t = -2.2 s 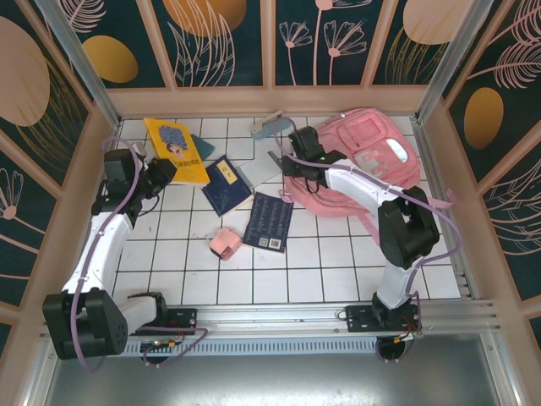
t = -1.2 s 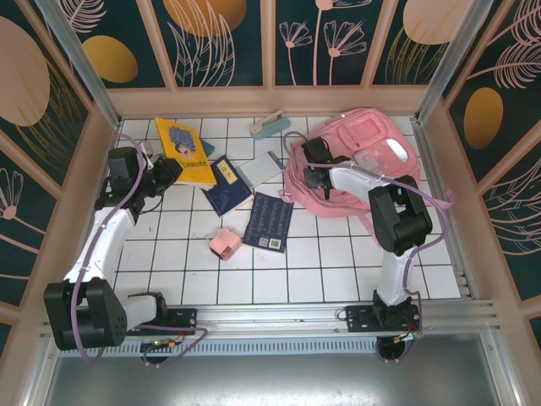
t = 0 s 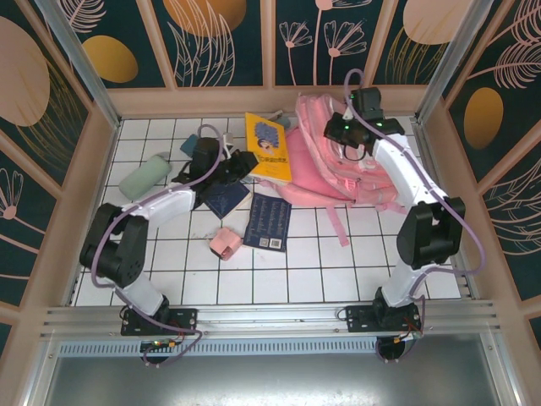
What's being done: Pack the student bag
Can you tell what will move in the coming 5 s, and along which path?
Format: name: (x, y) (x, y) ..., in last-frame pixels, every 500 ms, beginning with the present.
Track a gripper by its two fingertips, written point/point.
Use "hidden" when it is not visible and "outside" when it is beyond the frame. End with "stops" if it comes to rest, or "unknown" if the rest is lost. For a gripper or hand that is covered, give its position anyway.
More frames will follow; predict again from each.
yellow book: (268, 148) (319, 152) hidden (331, 146) (303, 134) (314, 134) (337, 152) (343, 154) hidden hidden hidden
pink backpack: (335, 157) (338, 156) (338, 159) (342, 156) (340, 152) (336, 154) (334, 154) (333, 154) (333, 154) (337, 158) (342, 167)
robot's left gripper: (256, 162)/(258, 160) (306, 163)/(308, 161) (335, 163)/(337, 162) (320, 160)/(321, 158) (295, 149)/(296, 147) (303, 149)/(304, 147) (328, 168)/(329, 166) (334, 164)/(335, 162) (336, 179)/(347, 172) (306, 170)/(323, 160) (256, 163)/(275, 153)
robot's right gripper: (328, 130)/(328, 131) (335, 123)/(336, 124) (339, 123)/(340, 123) (352, 120)/(352, 120) (349, 113)/(349, 113) (339, 121)/(339, 121) (339, 119)/(340, 119) (339, 118)/(340, 118) (339, 118)/(340, 118) (338, 125)/(339, 126) (339, 148)/(340, 148)

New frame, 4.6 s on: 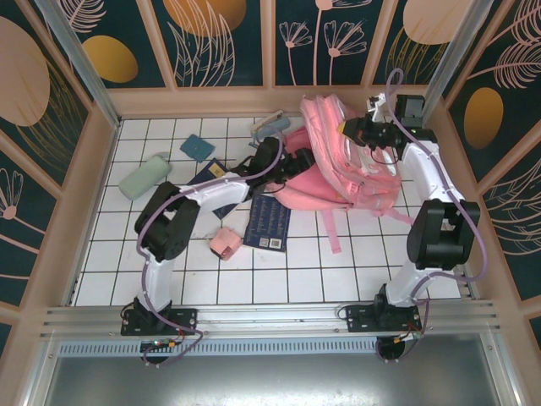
navy book with yellow label: (215, 188) (221, 188) (220, 188) (219, 188) (218, 188) (216, 189) (212, 183) (213, 172) (215, 163) (220, 156) (239, 156)
pink backpack: (338, 159) (343, 169) stops
robot's left gripper: (295, 169)/(312, 158) (242, 166)/(261, 156) (206, 189)/(222, 178) (197, 214)/(211, 204) (203, 212)/(216, 201) (207, 209)/(215, 200) (215, 201)/(217, 199) (214, 186)/(216, 184) (217, 175)/(219, 174) (218, 175)/(220, 174) (239, 175)/(240, 174)
robot's right gripper: (340, 129)/(340, 129) (337, 153)/(337, 153) (313, 154)/(321, 157) (251, 175)/(261, 174) (237, 184)/(248, 183) (237, 192)/(241, 191) (232, 197)/(237, 196) (245, 163)/(256, 162) (294, 169)/(309, 167) (309, 180)/(317, 178) (316, 166)/(316, 166)

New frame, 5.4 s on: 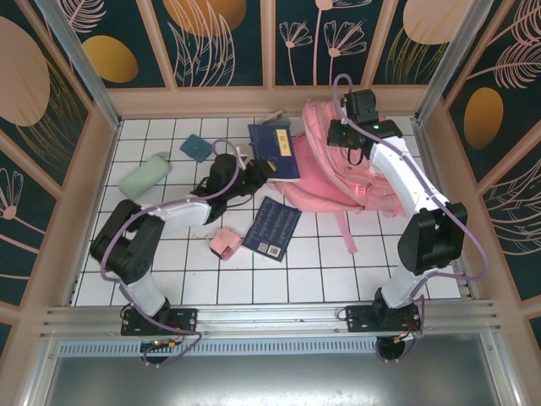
navy book with yellow label: (274, 152) hidden hidden (348, 172) (348, 172) hidden hidden hidden hidden hidden hidden
robot's left gripper: (272, 170)/(273, 168) (324, 169)/(325, 167) (352, 178)/(354, 176) (340, 182)/(357, 172) (308, 177)/(333, 167) (259, 181)/(281, 174) (251, 197)/(268, 195) (247, 222)/(259, 223) (249, 225)/(256, 225) stops
robot's right gripper: (336, 134)/(337, 134) (339, 130)/(340, 130) (340, 128)/(340, 128) (344, 126)/(344, 126) (341, 130)/(342, 130) (328, 140)/(337, 143) (304, 182)/(318, 187) (295, 232)/(306, 238) (281, 236)/(290, 241) (278, 234)/(284, 239) (273, 226)/(277, 230)

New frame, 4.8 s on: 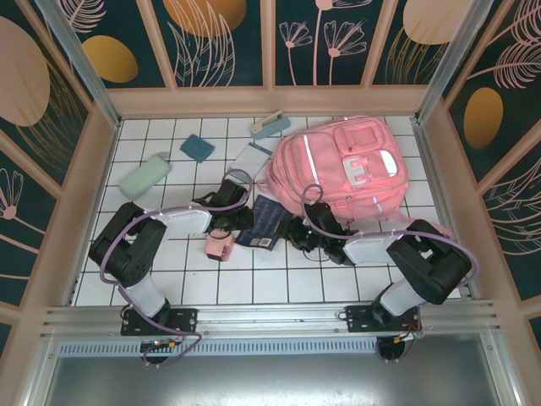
navy book with QR codes: (264, 223) (265, 220) (264, 208) (263, 186) (259, 187) (250, 203) (250, 203) (254, 184) (258, 162) (262, 139) (266, 139)
pink backpack: (336, 169) (335, 168) (331, 162) (326, 153) (323, 154) (313, 162) (310, 166) stops
robot's left gripper: (245, 222)/(251, 222) (247, 227)/(253, 226) (228, 186)/(244, 180) (223, 175)/(240, 163) (222, 170)/(237, 157) (214, 171)/(230, 158) (214, 174)/(230, 161) (225, 176)/(236, 162) (243, 171)/(252, 158) (255, 151)/(254, 141) (244, 141)/(244, 139)
robot's right gripper: (276, 229)/(281, 234) (275, 227)/(276, 227) (270, 210)/(272, 211) (272, 186)/(273, 186) (270, 181)/(272, 182) (262, 197)/(264, 198) (257, 209)/(259, 209) (281, 157)/(282, 158) (277, 143)/(278, 144) (276, 138)/(276, 139) (279, 145)/(279, 146)

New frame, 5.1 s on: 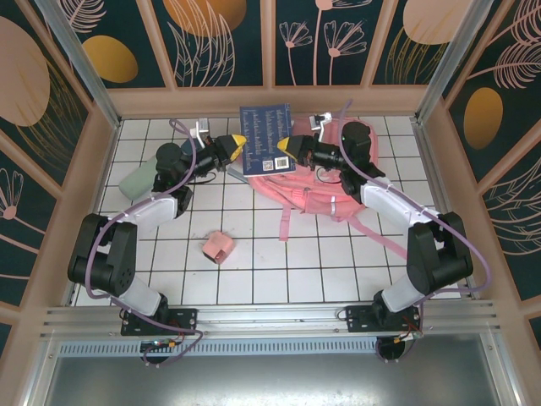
navy book with QR codes: (267, 140) (267, 142) (267, 142) (264, 145) (233, 144) (213, 155) (211, 160) (217, 165) (258, 170) (300, 170) (310, 173)
robot's left gripper: (244, 141)/(244, 140) (245, 146)/(244, 138) (252, 147)/(253, 144) (247, 147)/(248, 147) (219, 146)/(220, 145) (201, 158)/(202, 157) (200, 164)/(200, 163) (206, 168)/(206, 167) (242, 172)/(243, 171) (293, 170)/(294, 170) (317, 179)/(321, 177)
robot's right gripper: (279, 145)/(280, 146) (279, 145)/(280, 146) (279, 145)/(280, 146) (278, 148)/(280, 152) (278, 144)/(288, 147) (264, 147)/(275, 147) (275, 149)/(276, 149) (284, 139)/(284, 139) (306, 134)/(306, 134) (311, 134)/(311, 134) (313, 136)/(313, 136)

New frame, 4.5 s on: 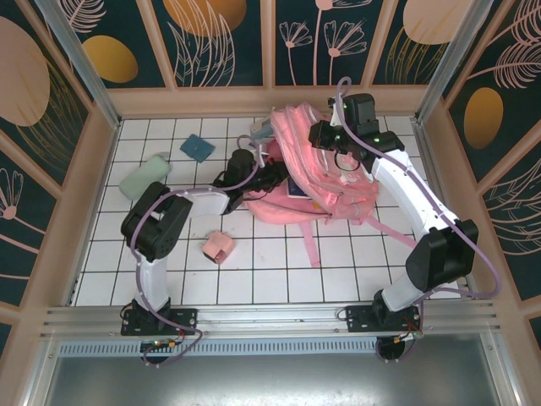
navy book with QR codes: (300, 170) (310, 173) (319, 177) hidden hidden hidden hidden hidden hidden hidden hidden
pink backpack: (313, 167) (313, 169) (314, 170) (314, 173) (324, 180) (329, 181) stops
grey calculator: hidden hidden (249, 162) (249, 162) (249, 162) (249, 162) (240, 173) (226, 185) (215, 191) stops
robot's left gripper: (292, 170)/(293, 170) (317, 179)/(321, 177) (300, 176)/(319, 168) (253, 169)/(275, 161) (228, 163)/(247, 154) (242, 162)/(249, 159) (240, 175)/(243, 174) (205, 196)/(213, 192) (192, 201)/(200, 197) (189, 207)/(194, 205) (189, 208)/(194, 205)
robot's right gripper: (311, 133)/(311, 134) (313, 135)/(313, 136) (315, 135)/(315, 136) (314, 140)/(315, 140) (319, 155)/(321, 156) (299, 160)/(310, 162) (271, 164)/(283, 165) (245, 172)/(257, 172) (231, 174)/(242, 174) (230, 184)/(241, 183) (226, 185)/(234, 185)

